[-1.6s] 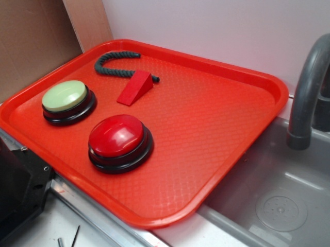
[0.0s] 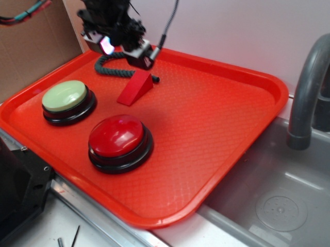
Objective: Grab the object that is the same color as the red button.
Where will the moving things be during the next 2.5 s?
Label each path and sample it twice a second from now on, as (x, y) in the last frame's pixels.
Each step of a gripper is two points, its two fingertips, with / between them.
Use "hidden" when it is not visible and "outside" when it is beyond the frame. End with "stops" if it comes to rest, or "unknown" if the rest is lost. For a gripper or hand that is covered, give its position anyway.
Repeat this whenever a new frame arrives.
red wedge block: (136, 88) (135, 88) (135, 88) (135, 82) (138, 56) (133, 5)
robot's right gripper: (109, 51)/(141, 61) (119, 72)/(150, 82) (127, 81)/(153, 90) (127, 83)/(149, 90) (135, 51)/(158, 59) outside

